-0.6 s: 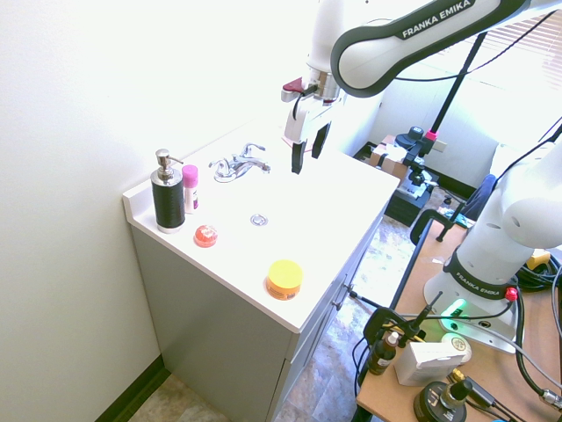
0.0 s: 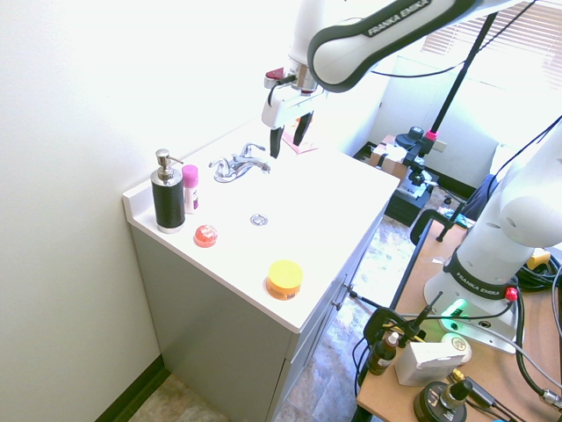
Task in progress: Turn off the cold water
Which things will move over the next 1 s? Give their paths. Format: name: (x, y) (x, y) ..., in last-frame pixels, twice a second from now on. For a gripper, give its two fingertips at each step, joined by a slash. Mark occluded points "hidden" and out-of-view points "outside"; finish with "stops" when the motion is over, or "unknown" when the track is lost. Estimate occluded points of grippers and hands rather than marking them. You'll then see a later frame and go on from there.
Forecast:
robot gripper: (274, 157)/(296, 145) (251, 147)/(274, 136) (259, 151)/(280, 139)

